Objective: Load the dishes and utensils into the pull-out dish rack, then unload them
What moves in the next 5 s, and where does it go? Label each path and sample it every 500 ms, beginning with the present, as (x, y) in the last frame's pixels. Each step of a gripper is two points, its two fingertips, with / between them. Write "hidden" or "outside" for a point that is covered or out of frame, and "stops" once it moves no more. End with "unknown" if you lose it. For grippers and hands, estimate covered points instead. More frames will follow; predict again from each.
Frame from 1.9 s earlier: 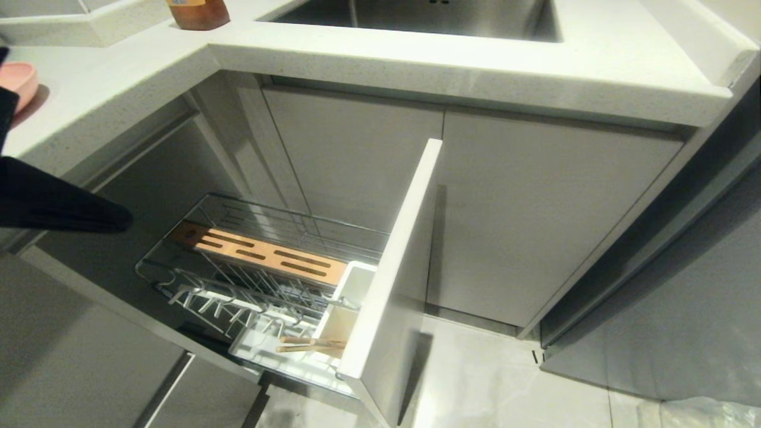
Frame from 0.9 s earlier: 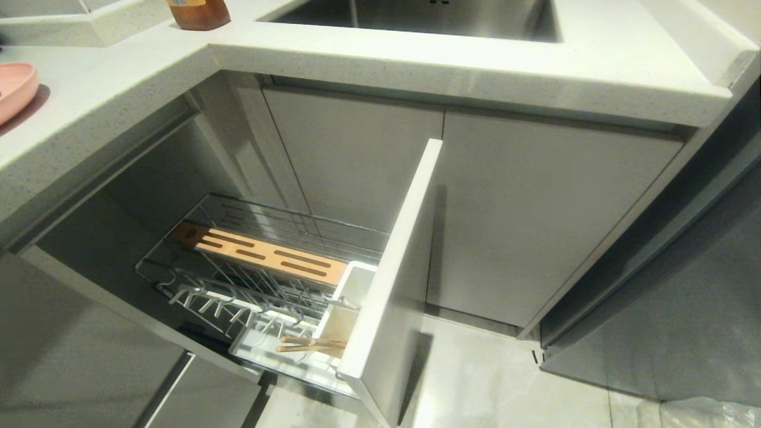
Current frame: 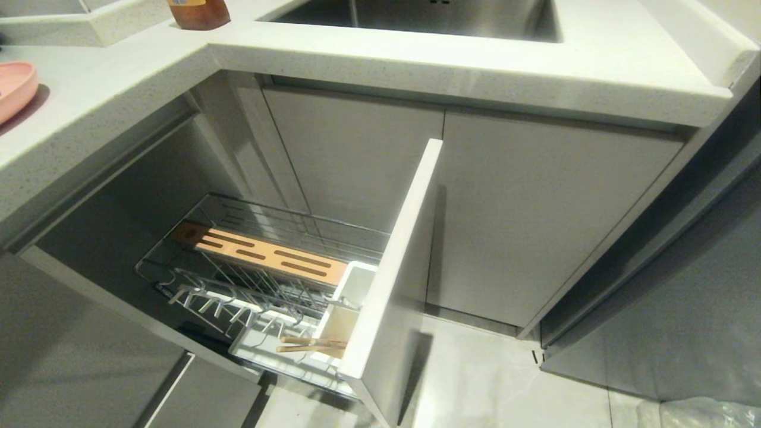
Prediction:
pink plate: (10, 92) (10, 92) (10, 92) (10, 92) (10, 92) (11, 92) (13, 92) (14, 92) (13, 77) (18, 79) (20, 80)

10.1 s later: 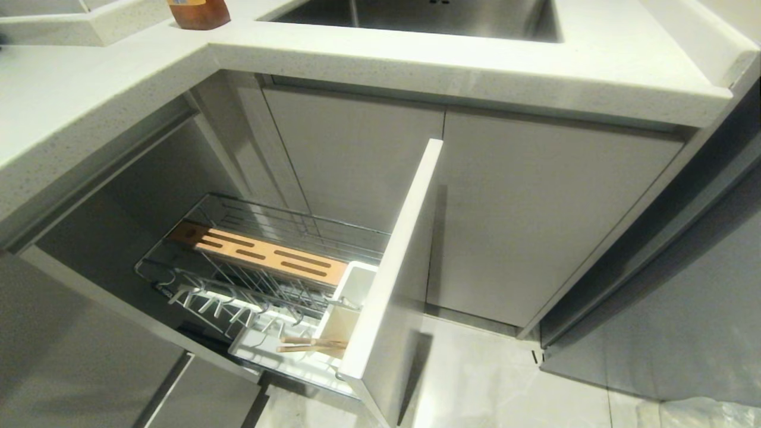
metal fork: hidden hidden (43, 127) (126, 177) (208, 227) (287, 274) (317, 277) (344, 282) (354, 291) (360, 296) hidden
robot's left gripper: outside outside outside (70, 144)/(69, 141) (173, 240)/(174, 238) (250, 271)/(252, 270) (304, 273)/(306, 272) (333, 274)/(336, 274) (344, 287)/(347, 286) (355, 290)/(357, 290) (356, 293)/(358, 293)

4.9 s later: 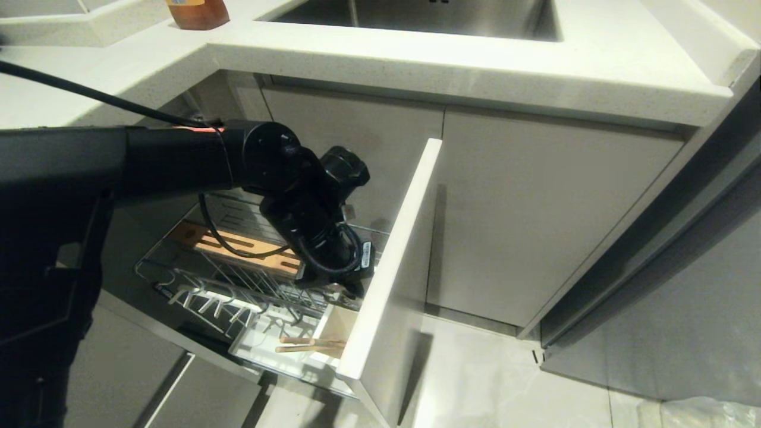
robot's left gripper: (356, 293)/(358, 293) (342, 291)/(370, 288) (318, 271)/(369, 262) (297, 237)/(320, 230) (197, 187)/(198, 187) outside outside stops

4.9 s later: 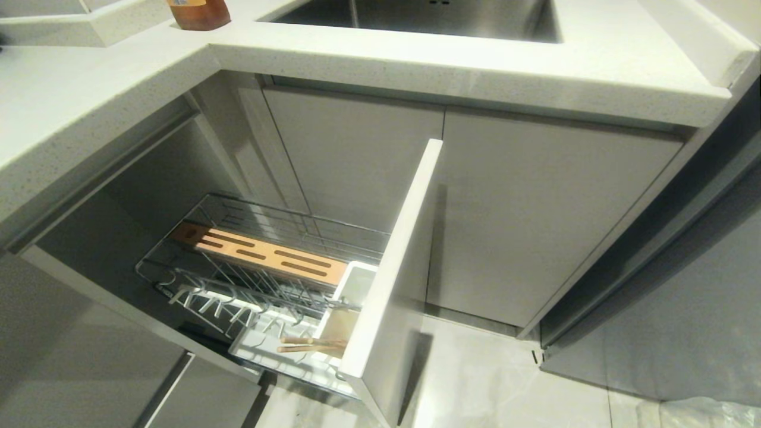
white bowl: hidden hidden hidden hidden hidden hidden hidden hidden (115, 103) (223, 151) (286, 195)
robot's left gripper: outside outside outside outside outside outside outside outside (90, 27)/(88, 21) (214, 96)/(214, 92) (277, 151)/(277, 148)

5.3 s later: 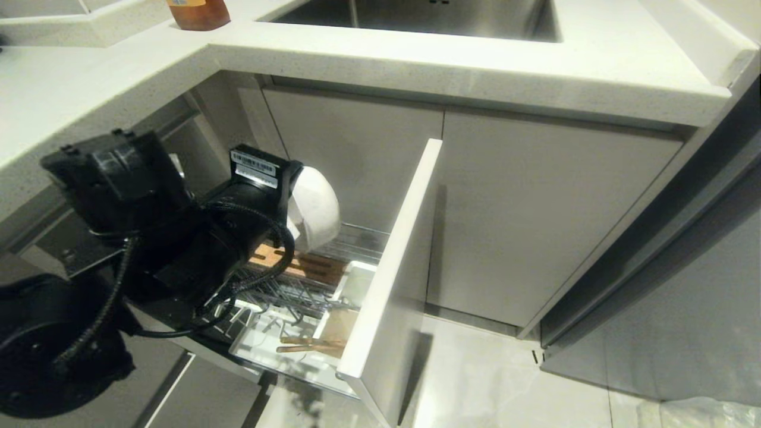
white bowl: (308, 209) (317, 209) (325, 218) (323, 219) (322, 221) (322, 226) (320, 230) stops
robot's left gripper: (293, 166)/(294, 163) (301, 169)/(302, 166) (312, 185)/(312, 183) (315, 184)/(315, 182) (314, 188)/(315, 186) (316, 194)/(316, 192) (314, 206)/(316, 177) (305, 220)/(309, 175) (286, 221)/(300, 165) (256, 229)/(299, 175) (211, 231)/(279, 186)

